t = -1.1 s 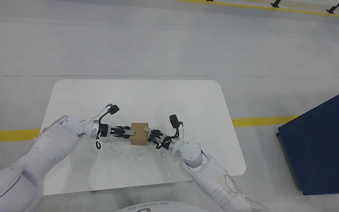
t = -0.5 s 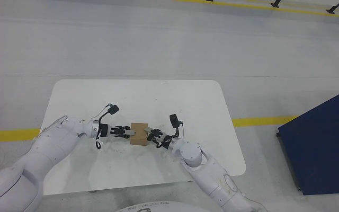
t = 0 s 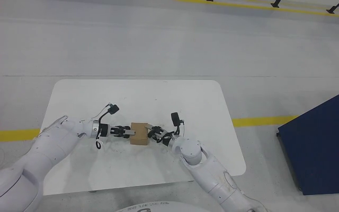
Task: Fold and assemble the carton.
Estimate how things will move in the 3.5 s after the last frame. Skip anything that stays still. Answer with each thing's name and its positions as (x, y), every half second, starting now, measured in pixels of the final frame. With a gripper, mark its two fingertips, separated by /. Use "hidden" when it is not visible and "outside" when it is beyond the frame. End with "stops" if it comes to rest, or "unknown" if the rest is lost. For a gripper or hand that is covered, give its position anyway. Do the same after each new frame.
brown cardboard carton: (139, 134) (139, 134) (139, 134) (139, 134) (137, 133) (136, 131) (135, 130) (132, 131)
robot's left gripper: (131, 132)/(136, 133) (119, 120)/(125, 124) (105, 109)/(110, 113) stops
robot's right gripper: (146, 124)/(150, 131) (151, 123)/(154, 130) (146, 127)/(146, 127) (135, 127)/(135, 127) (130, 124)/(130, 125) (132, 125)/(132, 125) (145, 124)/(145, 124) (149, 126)/(149, 126)

